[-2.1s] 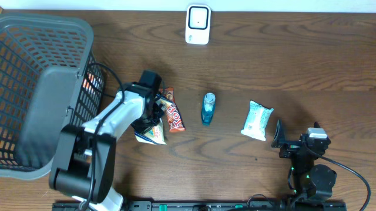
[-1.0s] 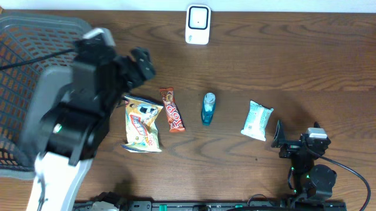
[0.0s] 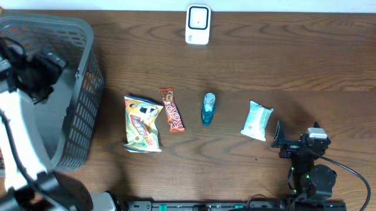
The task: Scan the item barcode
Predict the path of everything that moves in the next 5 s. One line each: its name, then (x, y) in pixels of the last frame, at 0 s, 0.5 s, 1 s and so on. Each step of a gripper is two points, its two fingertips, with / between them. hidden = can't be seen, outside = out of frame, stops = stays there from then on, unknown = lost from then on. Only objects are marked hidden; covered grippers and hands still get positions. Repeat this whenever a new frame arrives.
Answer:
small orange packet: (89, 82) (89, 82) (89, 82) (89, 84) (88, 93) (88, 96) stops
robot's left gripper: (52, 83)/(68, 59) (63, 97)/(79, 75) (73, 97)/(89, 76) (76, 110)/(93, 93) (75, 111)/(75, 111) (34, 98)/(55, 72) (81, 110)/(80, 83) (87, 107)/(86, 93) (76, 97)/(76, 96) (31, 86)/(37, 54) (79, 102)/(85, 76)

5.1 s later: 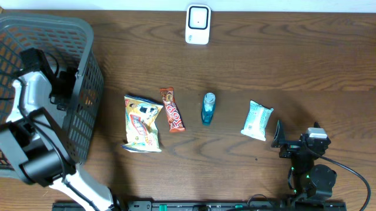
small orange packet: (86, 98) (88, 94) (72, 85) (75, 62) (157, 50) hidden hidden hidden hidden hidden hidden
robot's left gripper: (83, 104)/(89, 79) (90, 93)/(91, 90) (86, 98)/(86, 96) (39, 59)/(40, 55) (177, 44)/(180, 44) (233, 89)/(236, 89) (234, 88)/(237, 88) (232, 89)/(235, 90) (237, 96)/(240, 97) (233, 119)/(236, 119) (226, 122)/(238, 123)

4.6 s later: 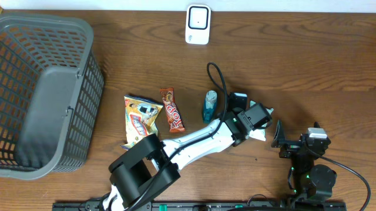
robot's left gripper: (230, 121)/(235, 122) (225, 123)/(237, 124) (223, 124)/(240, 128) (149, 73)/(187, 60) (104, 28)/(145, 15) (137, 33)/(173, 56) (91, 56)/(143, 82) (19, 111)/(86, 122) (55, 166)/(120, 202) outside outside

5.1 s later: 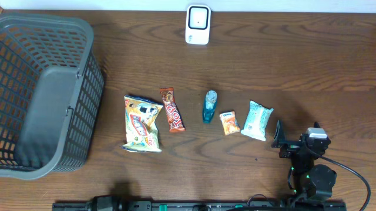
small orange packet: (230, 123) (230, 123) (230, 123) (230, 123) (230, 123) (230, 123) (230, 123) (229, 123) (228, 123) (228, 125) (229, 131)
robot's left gripper: outside outside outside/(59, 188) (39, 161)/(85, 151) (51, 146)/(93, 137) stops
robot's right gripper: (281, 120)/(313, 123) (281, 120)/(313, 123) (281, 120)/(314, 123) (254, 131)/(269, 125) (256, 130)/(257, 132) (252, 126)/(253, 140) (235, 132)/(241, 147) (235, 119)/(240, 133) (231, 118)/(235, 131) (229, 127)/(229, 127) (238, 143)/(238, 143)

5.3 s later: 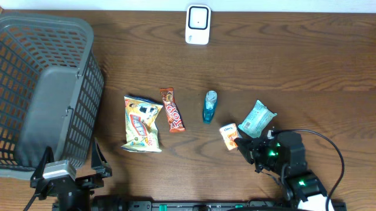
small orange packet: (231, 137) (216, 151) (214, 158) (216, 146) (218, 134) (220, 120) (229, 79) (229, 42) (214, 11) (208, 8) (203, 8)
robot's right gripper: (236, 141)/(236, 141) (223, 156)/(223, 156) (221, 163)/(221, 163) (221, 149)/(221, 149) (227, 137)/(227, 137) (229, 122)/(229, 122) (248, 83)/(248, 83) (231, 52)/(231, 52) (221, 12)/(221, 12) (211, 7)/(211, 7) (211, 10)/(211, 10)

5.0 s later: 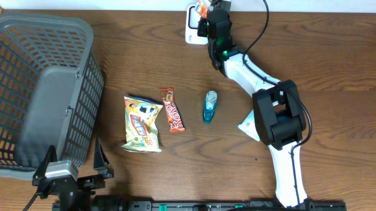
small orange packet: (203, 8) (201, 13) (199, 17) hidden hidden hidden hidden hidden hidden (370, 127) hidden
robot's right gripper: (211, 10)/(211, 10) (207, 17)/(207, 17) (212, 19)/(212, 19) (287, 18)/(287, 18) (345, 60)/(345, 60) (372, 96)/(372, 96) outside (372, 106)/outside (336, 68)/(353, 94) (341, 92)/(362, 124) (288, 104)/(305, 124)

